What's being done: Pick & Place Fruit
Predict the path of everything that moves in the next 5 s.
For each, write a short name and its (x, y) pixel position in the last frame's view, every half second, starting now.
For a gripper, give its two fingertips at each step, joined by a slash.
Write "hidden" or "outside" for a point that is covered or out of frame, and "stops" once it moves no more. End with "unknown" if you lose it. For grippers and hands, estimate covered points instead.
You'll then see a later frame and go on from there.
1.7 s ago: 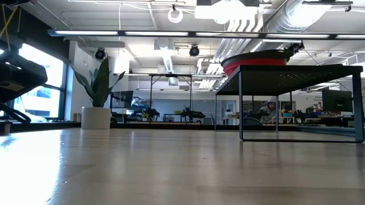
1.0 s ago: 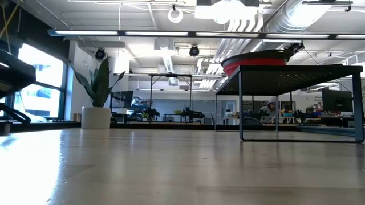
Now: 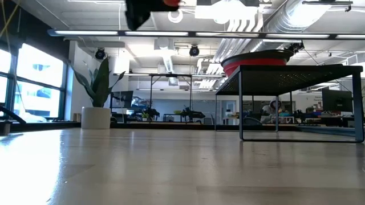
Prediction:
red fruit: (172, 1) (181, 1) (190, 2) (192, 2) (192, 2) (192, 2) (191, 3) (195, 4) (206, 7) (217, 11) (236, 24)
robot's left gripper: (175, 8)/outside (196, 12)/outside (196, 11)/outside (196, 11)/outside (196, 11)/outside (196, 11)/outside (196, 11)/outside (196, 12)/outside (198, 9)/outside (181, 15)/(189, 1) (178, 15)/(185, 2)
robot's right gripper: outside outside outside outside outside outside outside outside outside (211, 5)/(211, 5) (248, 4)/(248, 4)

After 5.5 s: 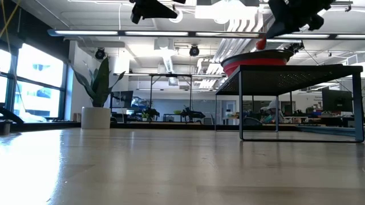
robot's left gripper: (177, 16)/(185, 2) (177, 16)/(185, 2) (177, 16)/(185, 2) (176, 18)/(184, 5) (176, 19)/(184, 5) outside outside outside outside outside outside
robot's right gripper: (266, 34)/(266, 34) (273, 53)/(273, 53) (265, 46)/(269, 47) (247, 8)/(248, 11) outside outside outside outside stops

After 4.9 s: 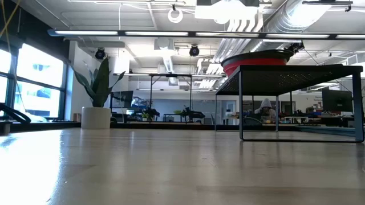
robot's left gripper: outside outside outside outside outside outside outside (14, 137)/outside outside outside outside

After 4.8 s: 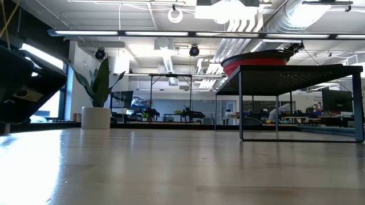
robot's left gripper: outside outside outside (187, 5)/outside outside outside outside outside outside outside outside

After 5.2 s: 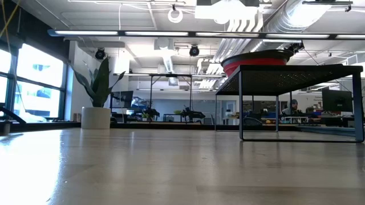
small red fruit: hidden hidden hidden hidden (249, 30) (260, 44) hidden hidden hidden hidden hidden
robot's right gripper: outside outside outside outside (243, 26)/(243, 26) (265, 53)/(265, 53) (268, 56)/(270, 56) (268, 46)/(272, 47) (240, 6)/(240, 6) outside outside

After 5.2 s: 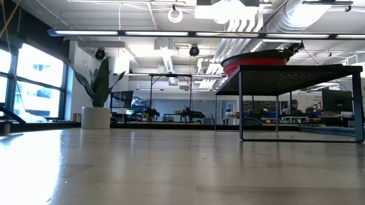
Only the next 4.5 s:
robot's left gripper: outside outside outside outside outside (100, 6)/(100, 6) (78, 3)/(78, 3) outside (56, 17)/(56, 17) (45, 31)/(45, 31)

